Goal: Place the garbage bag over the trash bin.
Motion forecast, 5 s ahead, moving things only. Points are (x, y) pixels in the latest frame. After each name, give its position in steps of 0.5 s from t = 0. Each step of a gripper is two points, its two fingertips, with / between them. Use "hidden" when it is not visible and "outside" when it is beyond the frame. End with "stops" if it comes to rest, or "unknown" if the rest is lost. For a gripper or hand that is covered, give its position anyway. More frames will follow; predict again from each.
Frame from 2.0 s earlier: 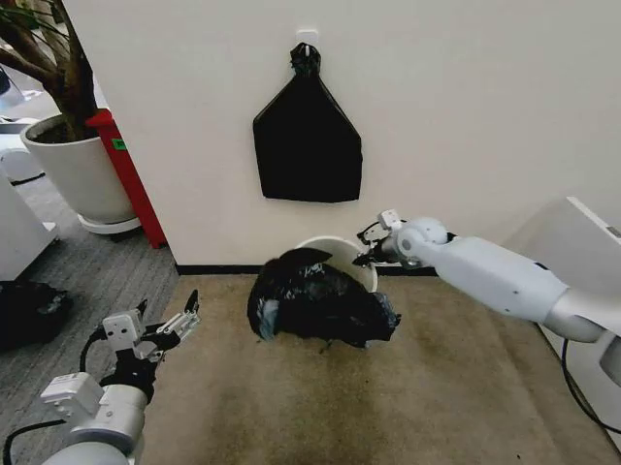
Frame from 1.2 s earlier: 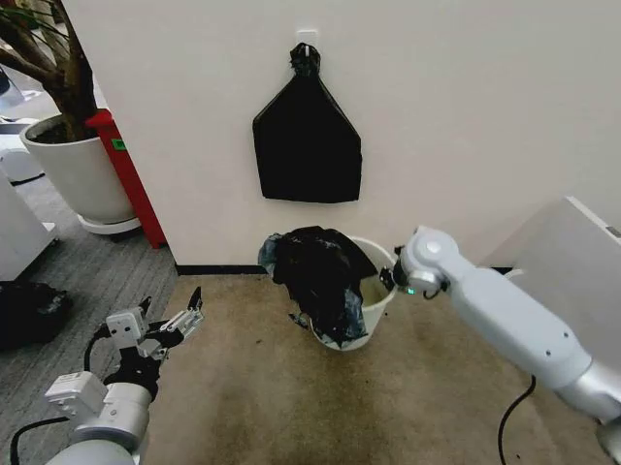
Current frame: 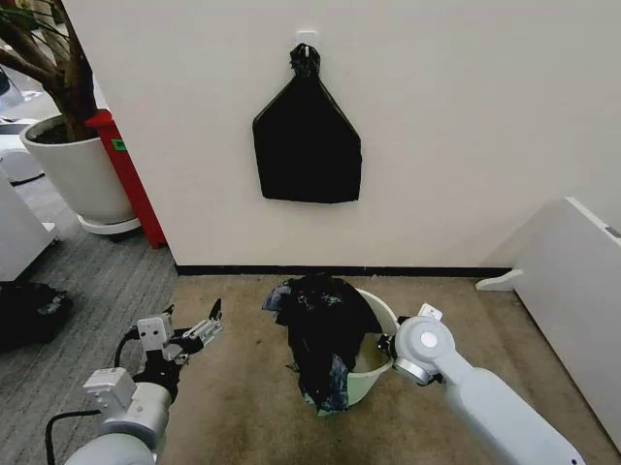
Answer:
robot's left gripper: (171, 308)/(215, 301) (183, 314)/(227, 309) (197, 312)/(240, 311) (215, 316)/(252, 319) (252, 315)/(286, 316) (271, 313)/(304, 311) (280, 327)/(314, 326) (284, 334)/(318, 332) (300, 332)/(332, 329) (291, 332)/(324, 329) (296, 334)/(321, 332)
robot's right gripper: (388, 351)/(388, 351) (388, 352)/(388, 352) (409, 347)/(392, 335) (439, 346)/(405, 321) (444, 345)/(410, 319) (447, 348)/(414, 322) (446, 348)/(412, 322) (448, 351)/(414, 324) (448, 350)/(415, 324) (449, 354)/(415, 327) (448, 357)/(414, 331)

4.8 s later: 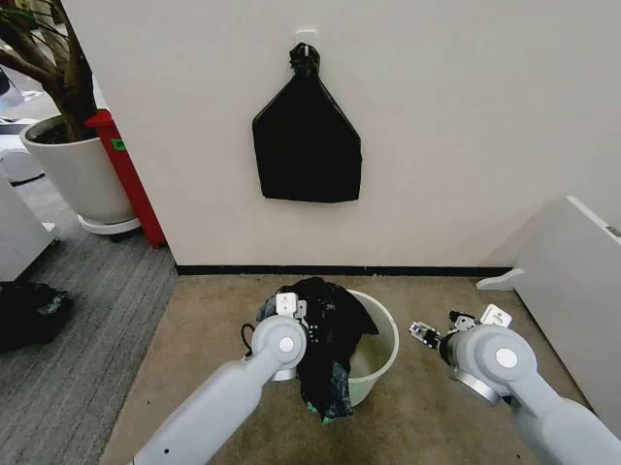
pale green trash bin: (347, 349) (347, 348) (343, 331) (338, 314) (334, 302) (330, 295) (329, 291) (330, 289) (331, 288) (333, 289) (336, 281)
crumpled black garbage bag: (319, 341) (320, 343) (313, 324) (306, 305) (301, 292) (298, 283) (297, 278) (300, 275) (302, 273) (312, 270) (317, 269)
robot's left gripper: (293, 333)/(324, 331) (302, 334)/(316, 333) (309, 332)/(309, 332) (302, 300)/(303, 300) (285, 266)/(286, 266) (290, 260)/(290, 260) (292, 257)/(292, 258) (296, 256)/(296, 256) (297, 254)/(298, 255) (298, 256)/(299, 256) (295, 250)/(295, 250)
robot's right gripper: (449, 357)/(415, 330) (450, 357)/(416, 331) (455, 353)/(421, 327) (444, 285)/(406, 269) (376, 224)/(337, 223) (310, 212)/(271, 221) (310, 218)/(273, 225) (308, 222)/(290, 225) (306, 222)/(305, 223) (341, 213)/(340, 213) (385, 222)/(385, 222)

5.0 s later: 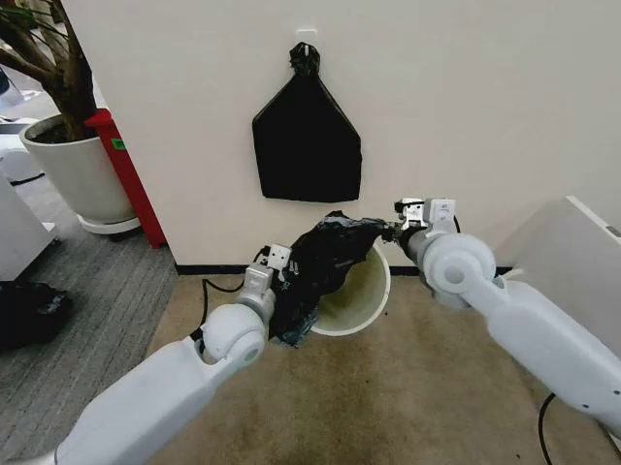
pale green trash bin: (336, 281) (327, 274) (330, 269) (332, 268) (335, 268) (329, 268) (324, 266) (321, 263) (321, 262) (324, 264) (328, 260)
crumpled black garbage bag: (317, 269) (305, 266) (309, 262) (310, 261) (309, 261) (303, 262) (300, 262) (299, 261) (299, 259) (304, 259) (305, 255)
robot's left gripper: (295, 250)/(295, 250) (281, 250)/(281, 250) (284, 249)/(284, 249) (288, 247)/(288, 247) (287, 246)/(287, 246) (278, 247)/(279, 247) (277, 249)/(277, 249) (272, 252)/(273, 252) (277, 251)/(277, 251) (280, 250)/(280, 250) (281, 246)/(281, 246)
robot's right gripper: (385, 222)/(385, 222) (396, 226)/(396, 226) (350, 241)/(340, 236) (347, 264)/(319, 251) (325, 255)/(301, 240) (314, 253)/(306, 247) (311, 250)/(311, 249) (330, 255)/(330, 255) (331, 247)/(328, 245) (330, 253)/(311, 242) (328, 258)/(301, 242)

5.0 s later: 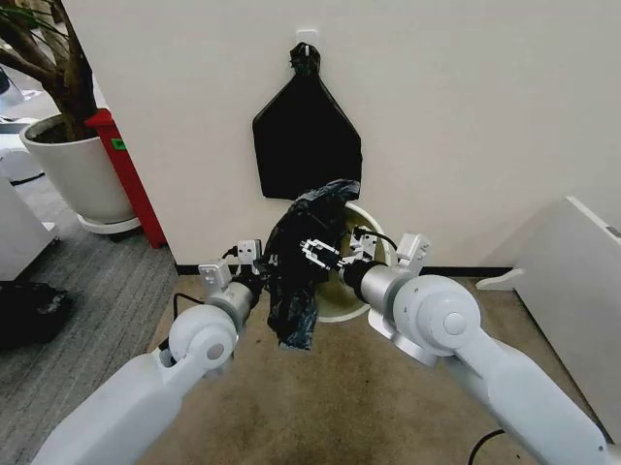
crumpled black garbage bag: (305, 255) (306, 252) (306, 252) (307, 255) (310, 257) (318, 255) (330, 252) (334, 248) (332, 247) (329, 244) (327, 244)
robot's right gripper: (328, 258)/(301, 242) (315, 251)/(305, 244) (310, 247)/(310, 247) (321, 259)/(321, 259) (337, 257)/(337, 257) (358, 244)/(358, 244) (390, 233)/(390, 233) (402, 234)/(402, 234) (395, 253)/(394, 253) (407, 236)/(403, 233) (418, 261)/(402, 240)

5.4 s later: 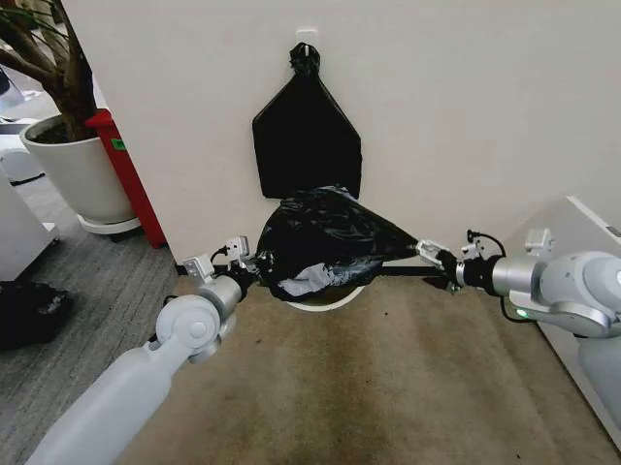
pale green trash bin: (320, 252) (320, 249) (320, 246) (319, 241) (319, 243) (325, 239) (329, 235) (331, 234) stops
crumpled black garbage bag: (327, 245) (328, 243) (329, 241) (324, 239) (325, 239) (331, 237) stops
robot's left gripper: (276, 245)/(277, 245) (280, 243)/(281, 242) (279, 241)/(279, 241) (277, 242)/(277, 242) (271, 233)/(272, 233) (279, 219)/(279, 219) (282, 211)/(282, 211) (285, 211)/(286, 211) (284, 215)/(285, 215) (287, 218)/(288, 218) (286, 219)/(287, 219)
robot's right gripper: (420, 277)/(400, 251) (415, 279)/(393, 261) (419, 267)/(400, 243) (411, 263)/(393, 233) (413, 235)/(377, 224) (352, 249)/(319, 275) (335, 261)/(316, 276) (333, 274)/(332, 275) (323, 303)/(323, 303) (335, 315)/(335, 315) (352, 310)/(352, 310)

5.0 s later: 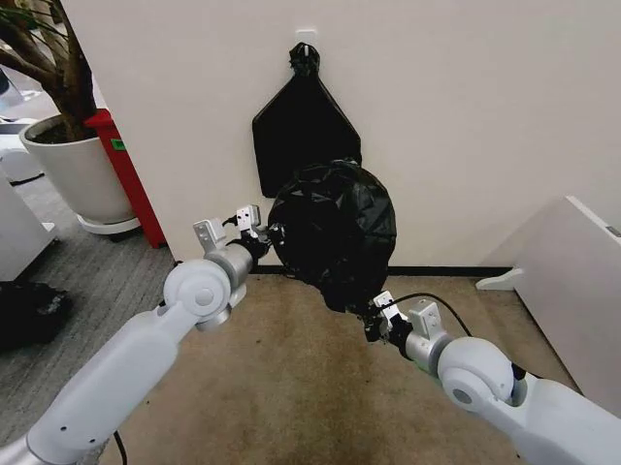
pale green trash bin: (330, 230) (319, 220) (314, 210) (310, 213) (311, 235) (316, 249) (316, 252) (315, 254) (321, 260) (323, 266) (320, 269)
crumpled black garbage bag: (333, 233) (321, 223) (316, 213) (312, 215) (313, 238) (317, 253) (316, 257) (315, 259) (321, 264) stops
robot's left gripper: (286, 219)/(287, 219) (273, 213)/(274, 213) (272, 203)/(273, 202) (265, 201)/(265, 201) (261, 210)/(262, 210) (276, 214)/(276, 214) (273, 211)/(273, 212) (274, 216)/(274, 216) (279, 218)/(279, 218) (283, 225)/(283, 226) (277, 228)/(278, 228)
robot's right gripper: (352, 310)/(352, 310) (360, 309)/(350, 315) (381, 310)/(351, 322) (392, 296)/(353, 305) (421, 235)/(382, 230) (401, 223)/(374, 211) (396, 221)/(371, 206) (387, 221)/(361, 208) (396, 224)/(371, 211) (407, 219)/(381, 205) (409, 211)/(381, 199)

